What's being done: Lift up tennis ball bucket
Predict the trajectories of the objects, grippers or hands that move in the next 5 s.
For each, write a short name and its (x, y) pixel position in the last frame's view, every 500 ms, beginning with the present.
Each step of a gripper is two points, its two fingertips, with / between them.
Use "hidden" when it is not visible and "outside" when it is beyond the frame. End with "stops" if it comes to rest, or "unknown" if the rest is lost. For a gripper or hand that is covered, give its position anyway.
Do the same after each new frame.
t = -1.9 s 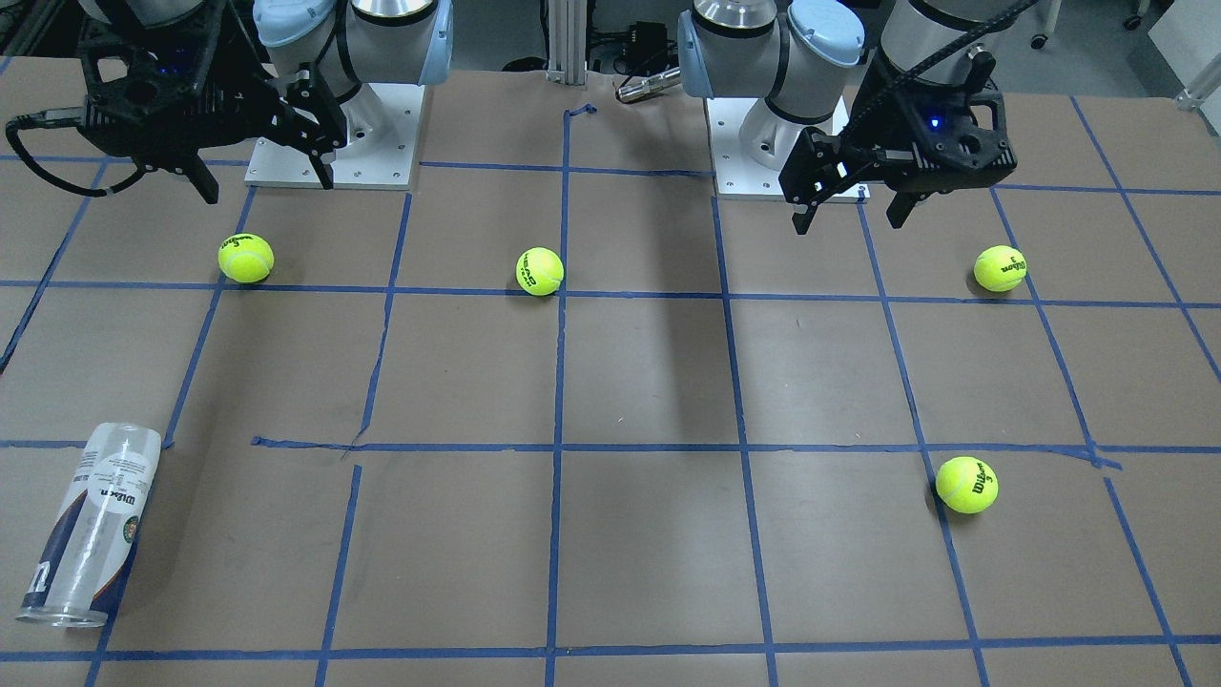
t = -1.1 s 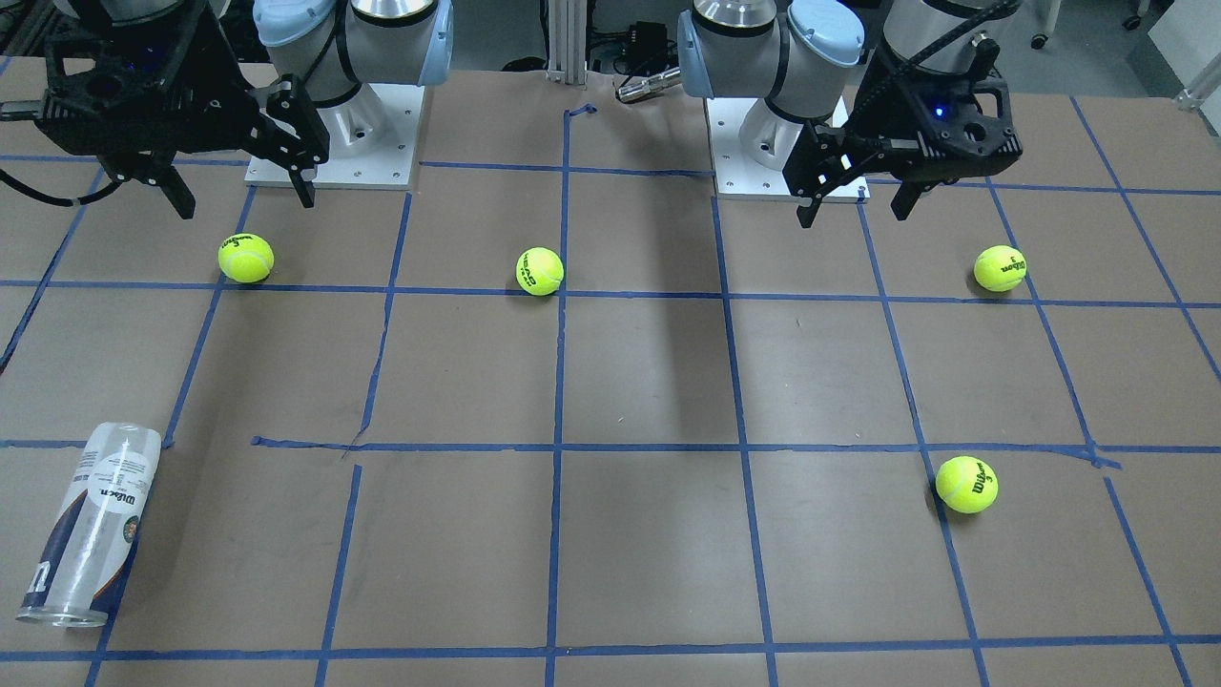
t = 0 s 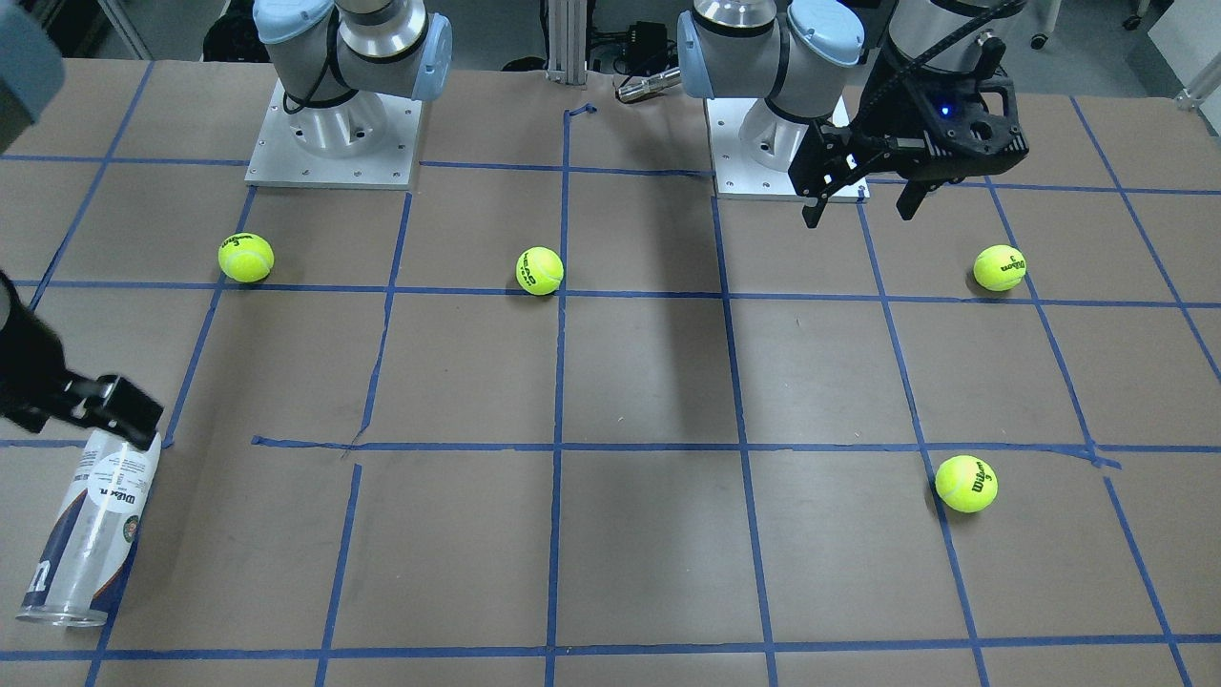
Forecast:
clear tennis ball can: (94, 525) (94, 525) (94, 525) (93, 524) (91, 522) (153, 505) (270, 475) (385, 471) (499, 470) (603, 470) (599, 473)
robot's left gripper: (899, 216)/(812, 225) (911, 231)/(826, 242) (919, 237)/(836, 249) (914, 241)/(832, 253) (914, 237)/(831, 248) (913, 235)/(829, 246) (915, 234)/(831, 245) (921, 234)/(837, 247) (949, 241)/(868, 257) (966, 244)/(884, 258) (974, 230)/(892, 246)
robot's right gripper: (157, 424)/(58, 408) (67, 592)/outside (85, 624)/outside (106, 614)/(22, 607) (111, 608)/(39, 606) (117, 590)/(44, 594) (312, 539)/(239, 569) (532, 486)/(484, 536) (627, 469)/(616, 525) (680, 429)/(688, 480) (669, 425)/(677, 480)

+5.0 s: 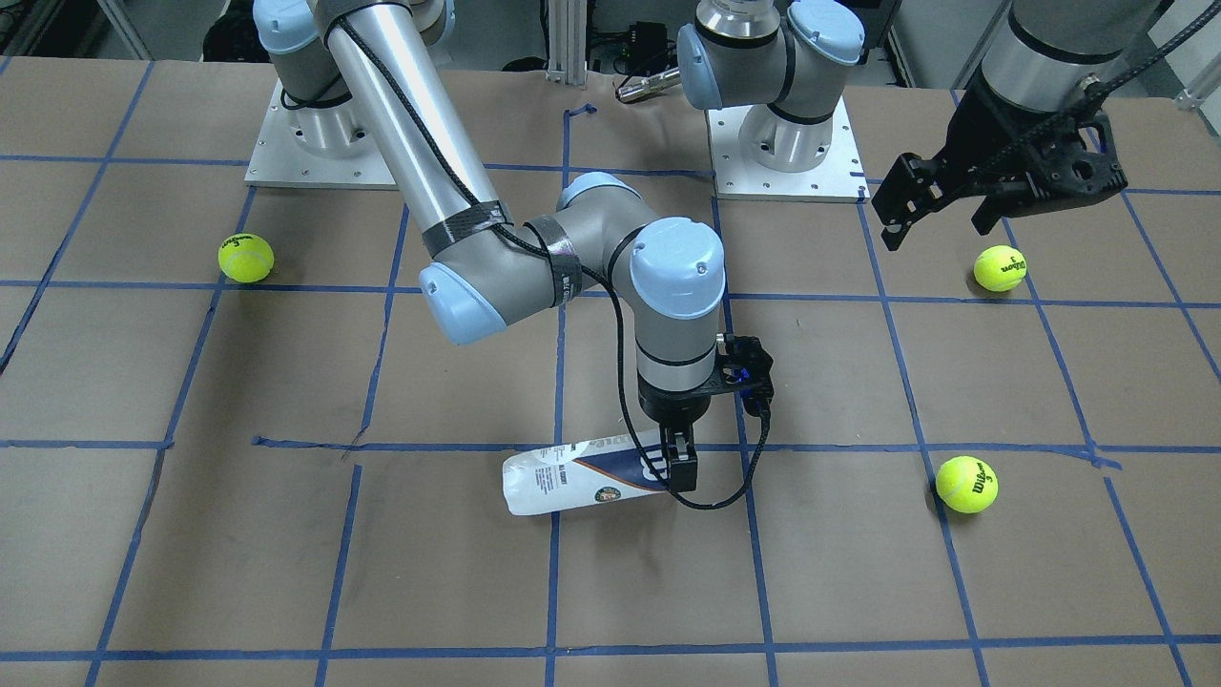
clear tennis ball can: (599, 473) (602, 473) (603, 473) (603, 473) (603, 473) (603, 473) (605, 479) (607, 486) (617, 491) (658, 493) (699, 494)
robot's left gripper: (974, 230)/(892, 246) (971, 238)/(889, 253) (929, 265)/(853, 274) (853, 353)/(787, 352) (786, 426)/(731, 419) (722, 461)/(671, 452) (680, 462)/(630, 454) (652, 470)/(633, 472) (650, 508)/(647, 510) (666, 499)/(661, 499) (681, 469)/(677, 468)
robot's right gripper: (669, 424)/(677, 480) (643, 419)/(645, 486) (518, 385)/(482, 462) (428, 272)/(360, 342) (356, 232)/(267, 292) (351, 201)/(241, 227) (334, 198)/(228, 190) (318, 199)/(221, 174) (319, 190)/(209, 184) stops

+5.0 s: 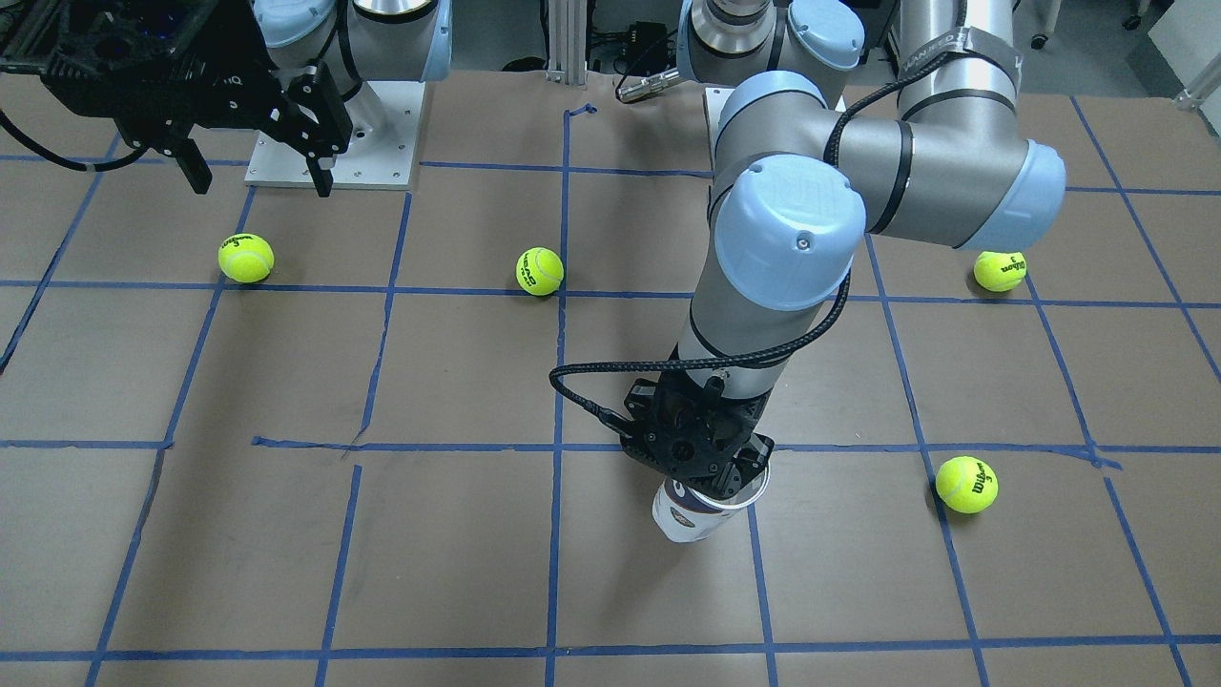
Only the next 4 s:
robot's left gripper: (681, 469)/(677, 468) (663, 485)/(659, 483) (659, 490)/(656, 488) (666, 497)/(643, 485) (677, 492)/(629, 469) (705, 447)/(616, 409) (774, 371)/(675, 341) (913, 336)/(814, 326) (943, 271)/(849, 270)

